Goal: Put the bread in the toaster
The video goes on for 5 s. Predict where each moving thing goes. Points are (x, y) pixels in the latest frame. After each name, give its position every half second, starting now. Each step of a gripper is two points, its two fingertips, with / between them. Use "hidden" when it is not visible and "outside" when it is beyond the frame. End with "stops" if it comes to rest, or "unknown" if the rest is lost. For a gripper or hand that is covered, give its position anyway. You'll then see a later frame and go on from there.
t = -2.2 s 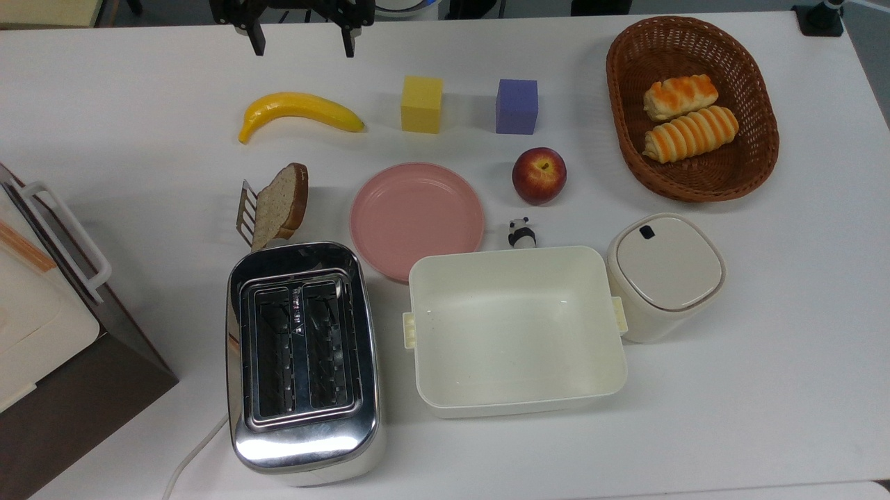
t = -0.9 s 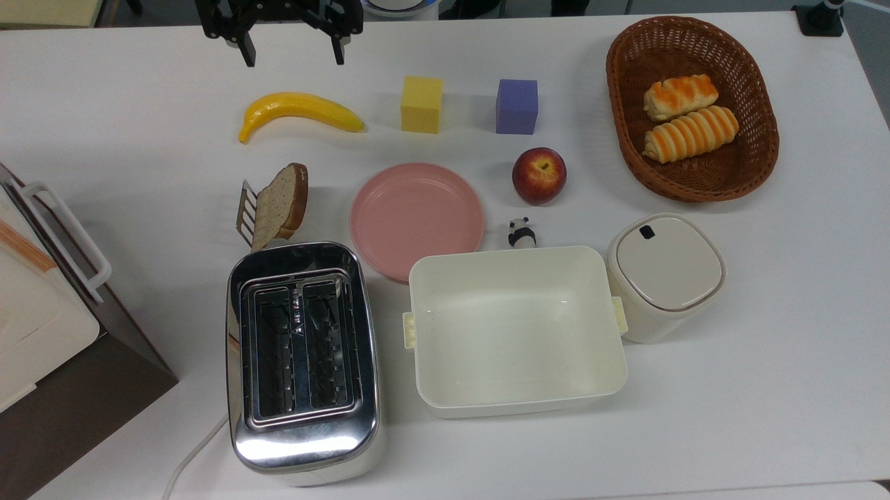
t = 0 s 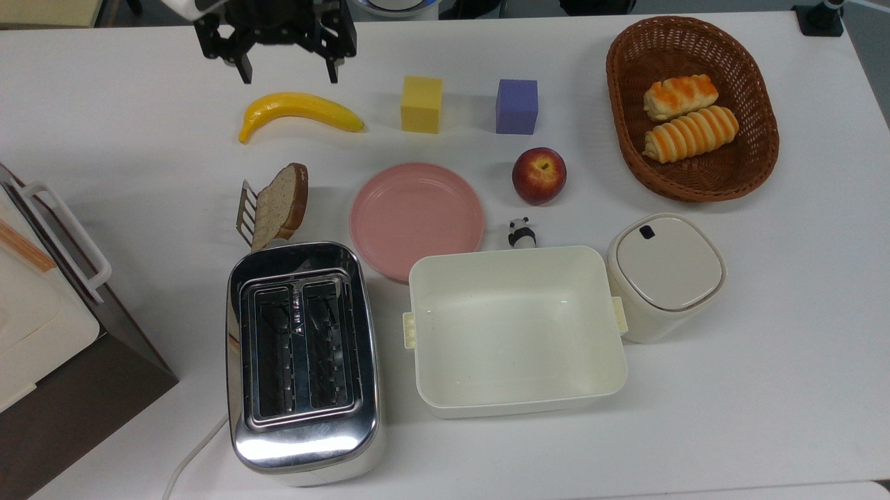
slice of bread: (280, 208) (280, 208) (280, 208) (280, 208) (280, 208) (280, 208) (280, 208) (281, 208) (284, 207) (280, 203) (266, 193)
gripper: (254, 77)/(333, 77) (237, 121)/(310, 128) (227, 133)/(298, 141) (236, 158)/(304, 165) (252, 163)/(320, 168) (263, 188)/(328, 193) (273, 194)/(319, 197) (290, 196)/(301, 197) (290, 196)/(299, 196) (283, 193)/(293, 194) (263, 175)/(272, 176)

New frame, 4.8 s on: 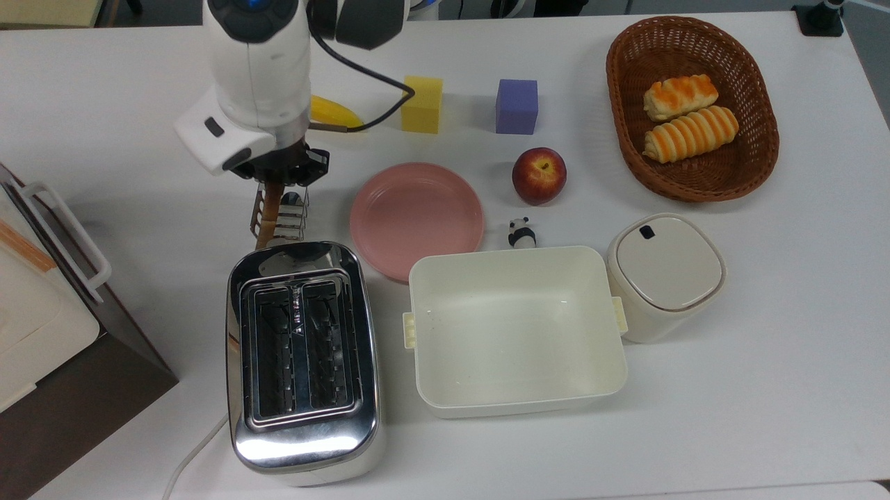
slice of bread: (271, 201) (259, 180) (256, 165) (259, 162) (280, 198) (319, 228) (317, 249) (316, 270) (316, 277) (316, 281) (319, 290)
gripper: (273, 187)/(282, 189) (264, 142)/(274, 144) (262, 125)/(273, 127) (266, 120)/(277, 121) (280, 157)/(292, 158) (325, 191)/(336, 192) (321, 213)/(333, 213) (317, 230)/(329, 230) (314, 239)/(326, 239) stops

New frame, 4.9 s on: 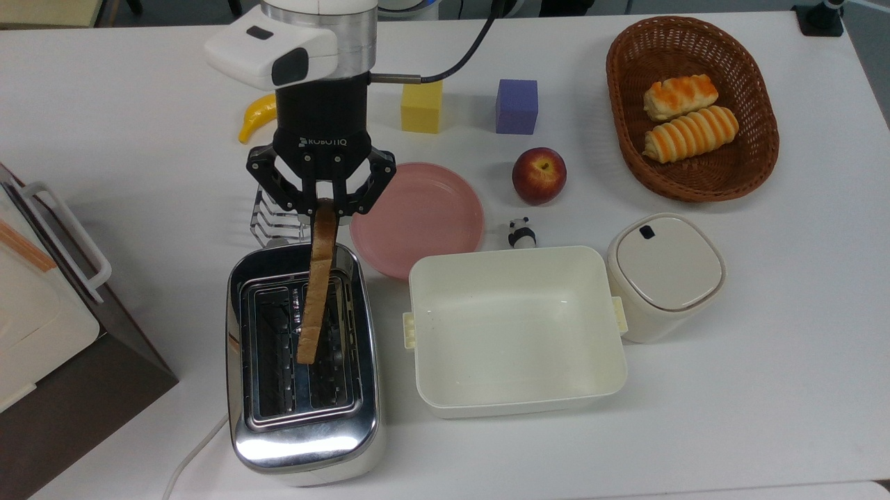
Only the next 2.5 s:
slice of bread: (317, 281) (331, 341) (335, 353) stops
gripper: (318, 243)/(330, 244) (298, 241)/(350, 242) (276, 231)/(363, 234) (240, 118)/(330, 128) (259, 49)/(345, 61) (252, 32)/(338, 45)

